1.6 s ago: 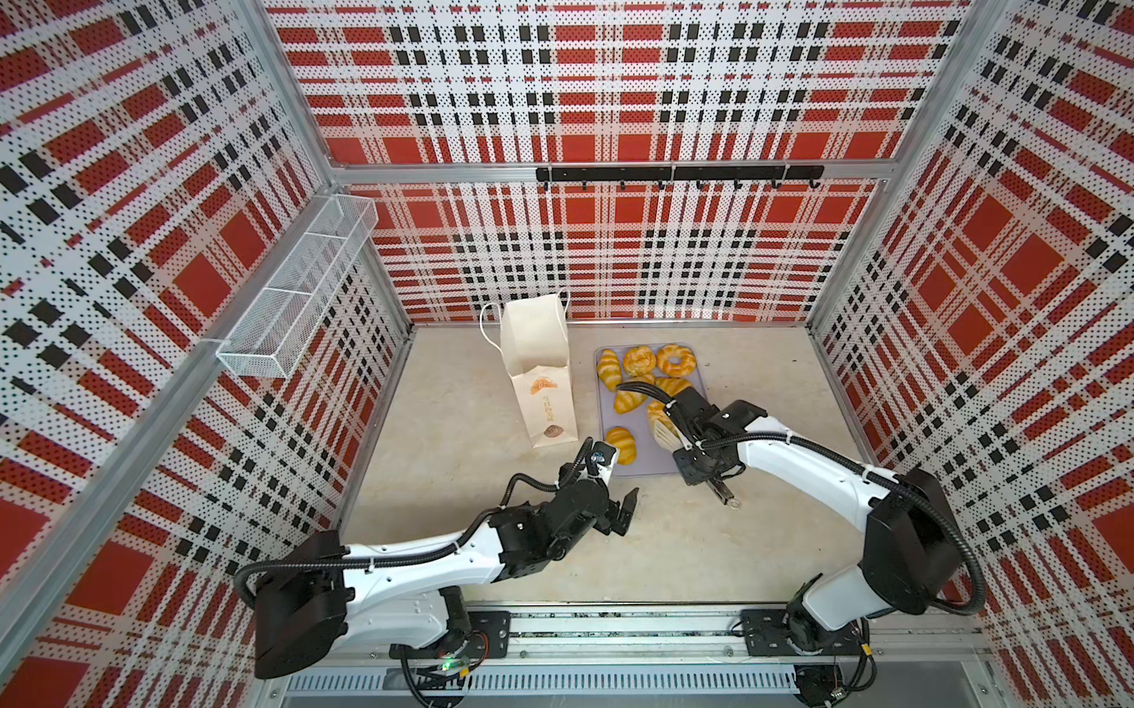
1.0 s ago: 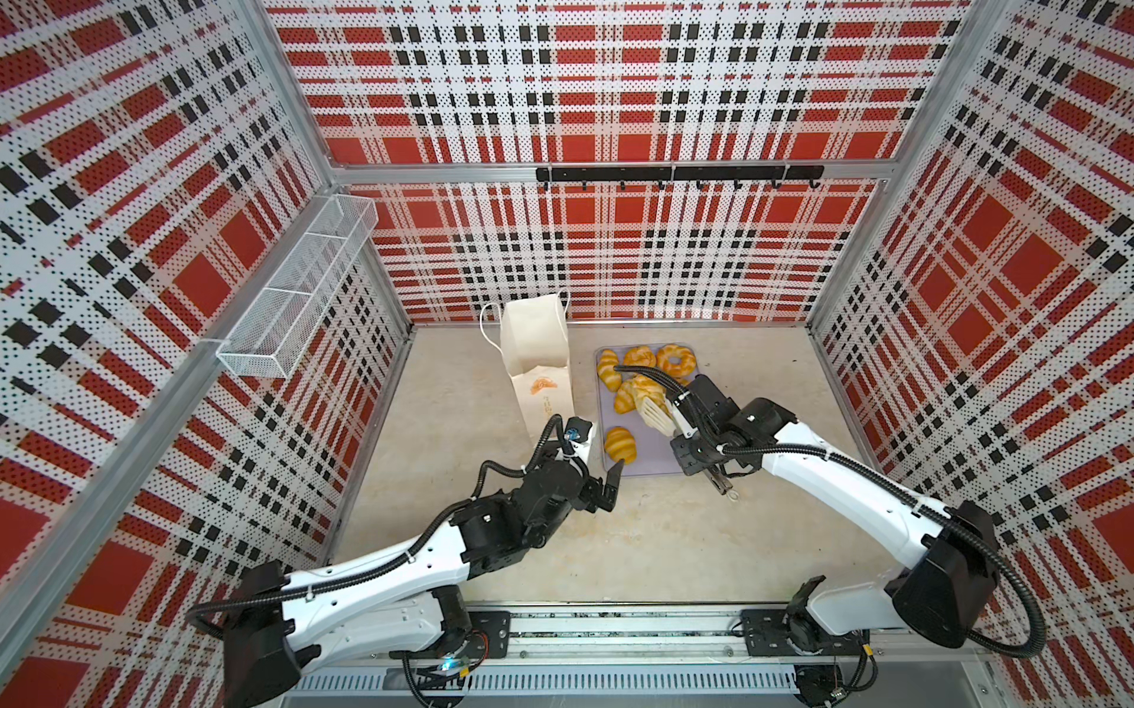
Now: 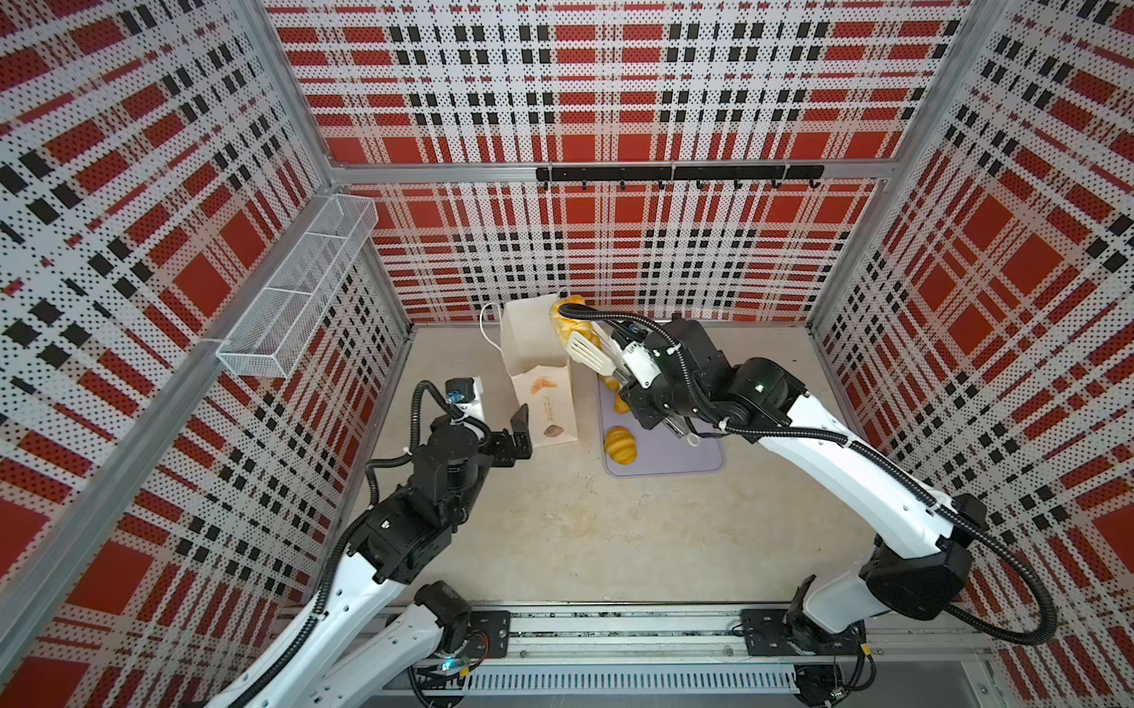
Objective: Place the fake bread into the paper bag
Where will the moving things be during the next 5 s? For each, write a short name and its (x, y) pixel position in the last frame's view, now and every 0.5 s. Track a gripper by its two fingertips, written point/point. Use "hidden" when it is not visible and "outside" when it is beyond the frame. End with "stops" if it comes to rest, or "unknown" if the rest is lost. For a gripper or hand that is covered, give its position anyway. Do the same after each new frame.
tongs with cream slotted tips: (633, 386) (607, 379) (581, 372) (581, 372) (610, 387) (648, 412) (670, 441) (668, 461) (666, 476) stops
golden fake pastry: (574, 320) (553, 323) (532, 326) hidden hidden hidden hidden hidden hidden hidden hidden
robot's left gripper: (472, 409)/(524, 408) (464, 422)/(514, 416) (470, 429)/(519, 424) (474, 429)/(522, 426) (492, 439)/(540, 440) (510, 445)/(556, 448) (541, 454)/(586, 460) (537, 478)/(580, 483) stops
robot's right gripper: (620, 394)/(632, 384) (573, 378)/(586, 368) (574, 380)/(589, 368) (575, 380)/(596, 363) (600, 400)/(623, 379) (645, 425)/(671, 406) (667, 454)/(694, 440) (663, 477)/(689, 465) (652, 490)/(678, 478) (657, 493)/(681, 480) (664, 486)/(690, 473)

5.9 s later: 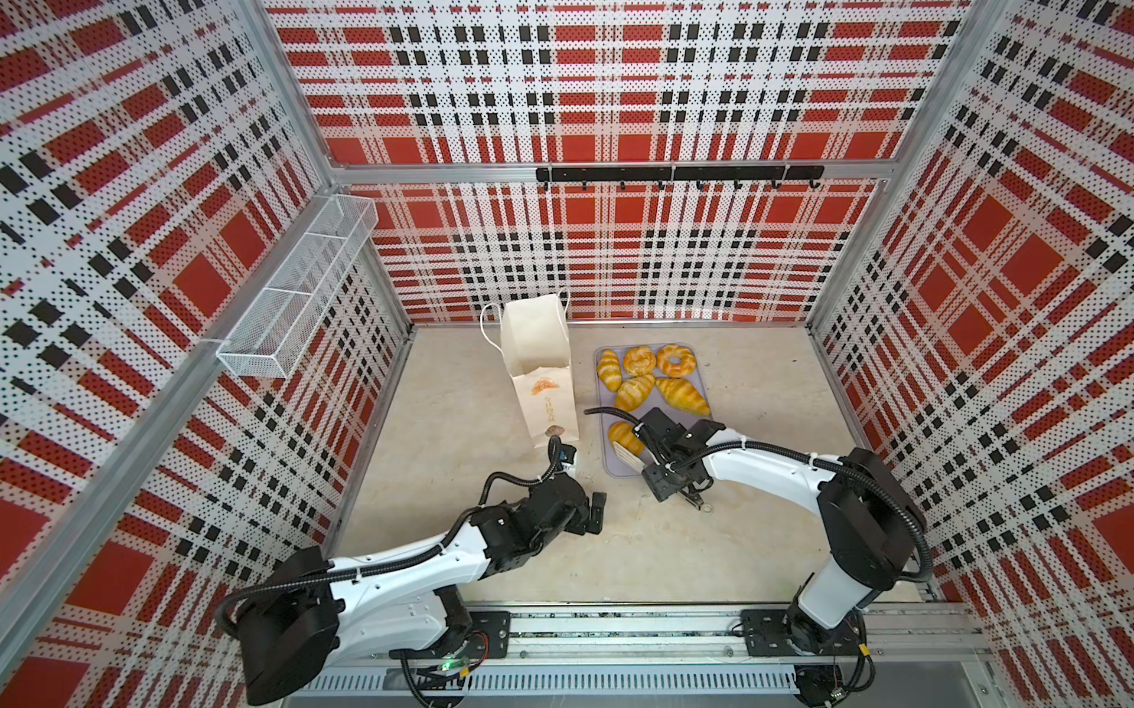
tongs with cream slotted tips: (663, 473) (660, 468) (662, 465) (667, 462) (667, 455) (663, 442) (657, 418) (652, 386) (627, 361) (585, 356) (573, 360)
round striped fake bun: (626, 437) (628, 434) (631, 430) (634, 424) (633, 413) (628, 398) (620, 371) (609, 335) (578, 312) (534, 308) (524, 316)
robot's left gripper: (561, 488)/(605, 497) (566, 485)/(609, 496) (566, 485)/(609, 495) (562, 482)/(605, 491) (563, 467)/(607, 479) (559, 448)/(605, 460) (542, 425)/(589, 436) (519, 412)/(567, 422) (507, 396)/(557, 406) (468, 395)/(520, 396) (463, 410)/(513, 407)
robot's right gripper: (658, 485)/(683, 469) (653, 477)/(676, 462) (658, 474)/(674, 464) (664, 473)/(679, 463) (666, 468)/(683, 458) (659, 451)/(676, 441) (653, 429)/(670, 420) (644, 396)/(663, 385) (614, 370)/(632, 356) (575, 360)/(593, 345) (564, 371)/(582, 355)

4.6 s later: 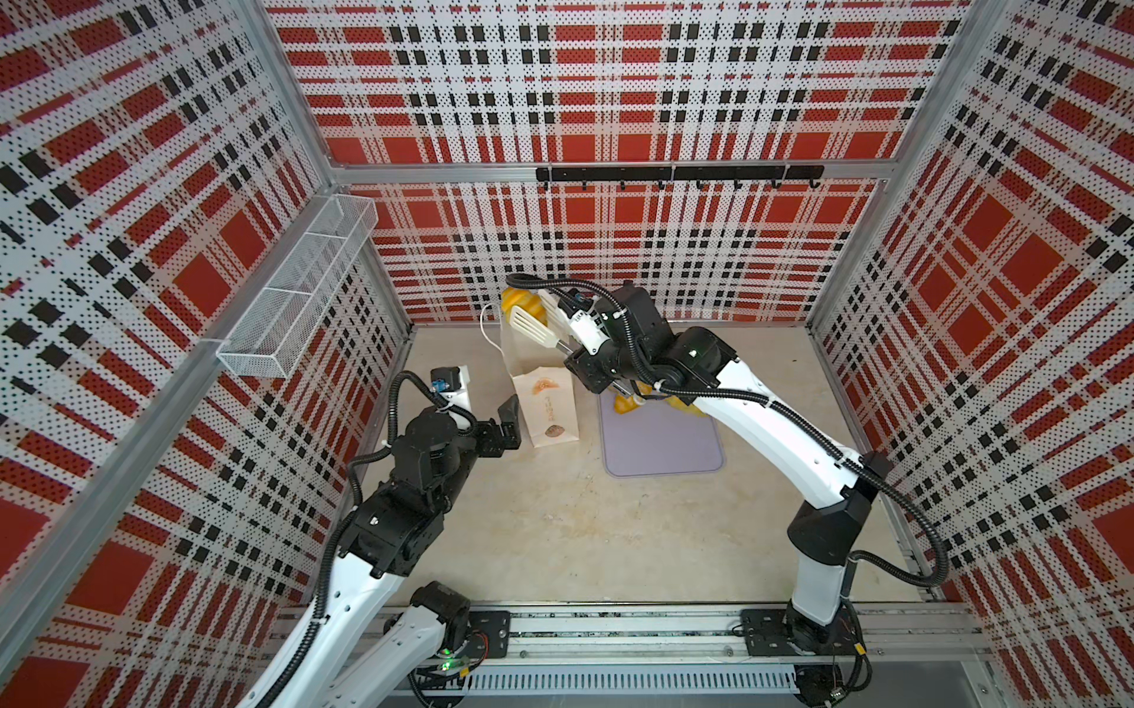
tongs with cream slotted tips: (574, 356) (572, 361) (571, 356) (589, 360) (628, 374) (670, 410) (703, 427) stops
round striped fake bun: (523, 308) (524, 319) (536, 351) (542, 368) stops
robot's left gripper: (462, 400)/(514, 399) (466, 412)/(515, 408) (477, 417)/(524, 416) (477, 418)/(524, 417) (491, 429)/(538, 431) (534, 439)/(580, 449) (573, 452)/(618, 466) (596, 460)/(638, 475) stops
robot's right gripper: (567, 364)/(585, 348) (566, 370)/(584, 354) (562, 372)/(582, 356) (564, 369)/(585, 351) (613, 388)/(636, 369) (663, 423)/(687, 409) (700, 438)/(724, 430) (703, 442)/(725, 436) (699, 439)/(720, 432) (697, 444)/(719, 437) (703, 434)/(726, 426)

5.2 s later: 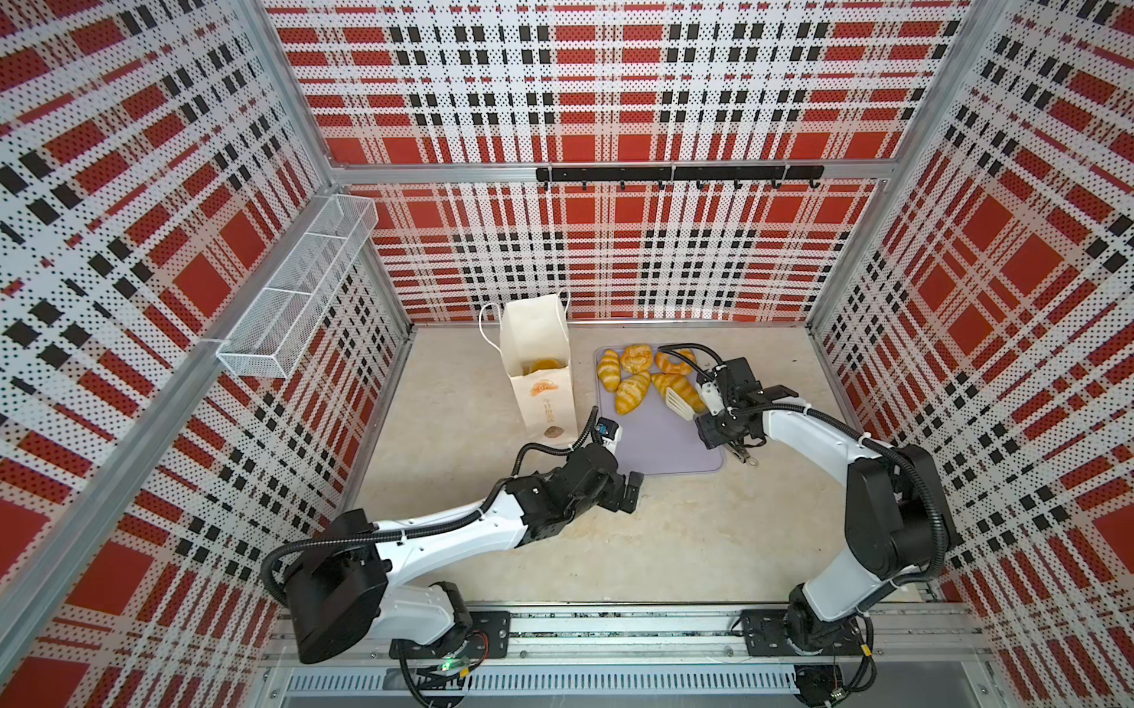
tongs with cream slotted tips: (709, 425) (711, 427) (713, 429) (707, 422) (702, 410) (703, 413) (707, 422) (714, 435) (705, 442) (695, 439) (682, 432)
large fake croissant: (677, 391) (674, 391) (673, 391) (673, 390) (672, 388) (670, 388) (671, 393) (677, 402) (663, 398) (652, 393) (638, 384)
robot's left gripper: (599, 462)/(641, 478) (599, 462)/(641, 478) (602, 464)/(644, 480) (605, 464)/(647, 480) (605, 464)/(647, 480) (605, 464)/(647, 480) (605, 463)/(647, 479) (606, 460)/(648, 476) (600, 453)/(643, 469) (578, 442)/(622, 455) (556, 437)/(601, 449)
robot's right gripper: (700, 436)/(723, 427) (695, 444)/(717, 437) (703, 445)/(727, 436) (700, 434)/(722, 421) (696, 422)/(716, 408) (700, 428)/(717, 415) (706, 435)/(718, 426) (709, 447)/(722, 439) (695, 451)/(708, 443) (684, 451)/(698, 444) (671, 446)/(685, 438)

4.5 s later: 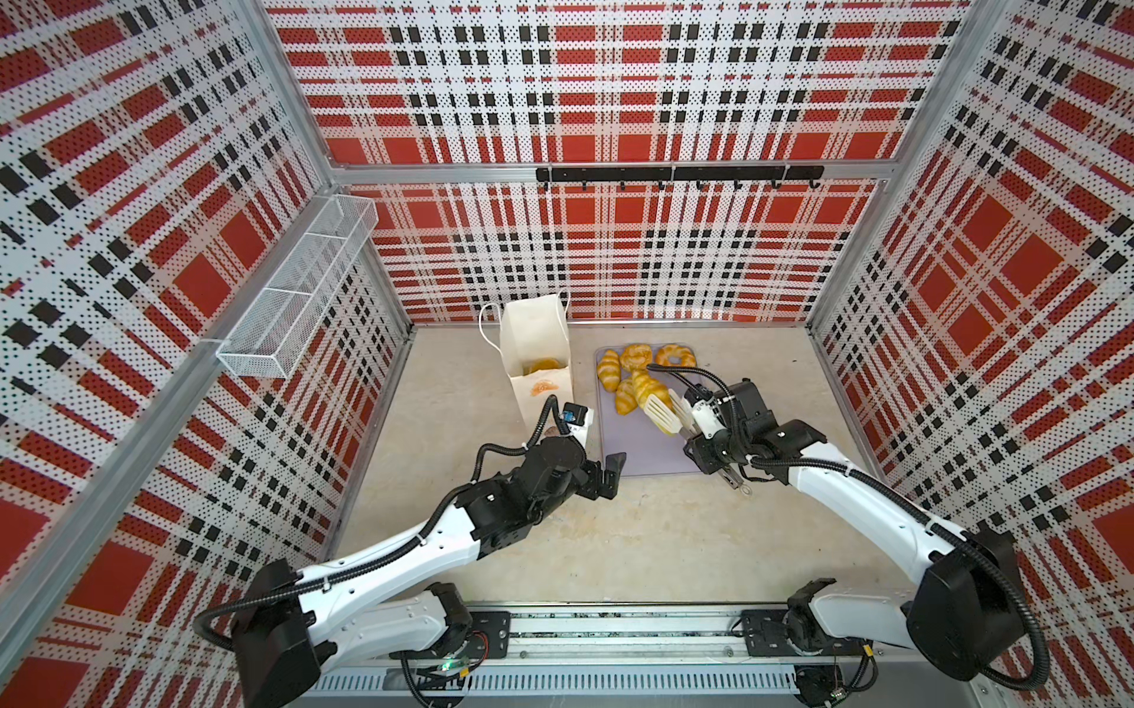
tongs with cream slotted tips: (695, 439) (682, 432) (661, 416) (639, 398) (605, 378) (586, 362) (581, 360) (590, 361) (634, 384) (657, 419) (650, 428)
large fake croissant: (652, 393) (638, 384) (612, 363) (585, 341) (550, 321) (535, 307) (534, 321) (537, 372) stops
robot's left gripper: (578, 442)/(622, 455) (556, 437)/(601, 449) (530, 432)/(577, 443) (511, 423)/(558, 430) (487, 416)/(534, 417) (479, 415)/(526, 414) (482, 416)/(528, 415) (483, 420)/(529, 420) (498, 434)/(545, 437) (511, 456)/(557, 459) (527, 467)/(572, 472)
robot's right gripper: (684, 451)/(698, 444) (671, 446)/(685, 438) (651, 424)/(664, 415) (627, 408)/(641, 397) (591, 393)/(604, 381) (568, 372)/(583, 361) (567, 371)/(588, 357) (574, 376)/(596, 361) (623, 393)/(649, 375) (652, 429)/(679, 414) (647, 451)/(672, 437)

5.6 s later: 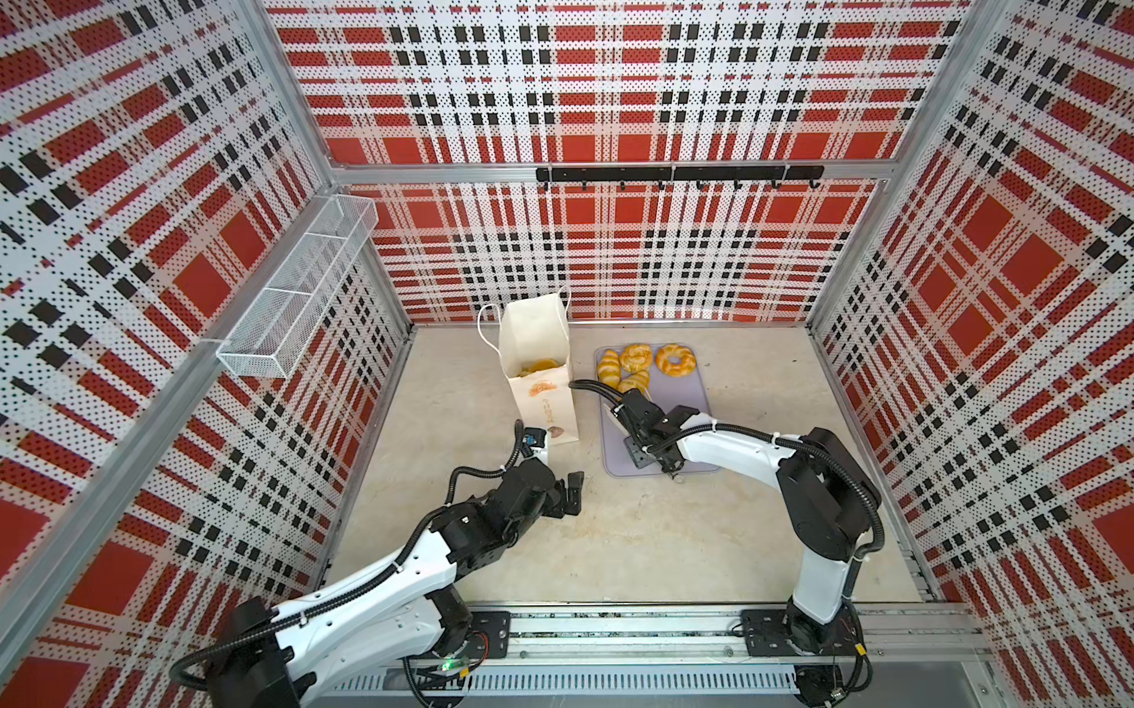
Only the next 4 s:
tongs with cream slotted tips: (641, 439) (652, 433) (666, 438) (661, 437) (653, 430) (657, 431) (676, 449) stops
striped fake croissant: (631, 391) (636, 389) (639, 390) (638, 391) (638, 390) (639, 389) (645, 401) (650, 408) (652, 411)
robot's right gripper: (642, 447)/(666, 435) (654, 441)/(676, 431) (671, 452)/(694, 442) (657, 451)/(683, 442) (650, 443)/(675, 434) (657, 443)/(671, 438) (673, 459)/(683, 454) (686, 466)/(708, 457) (674, 461)/(698, 452)

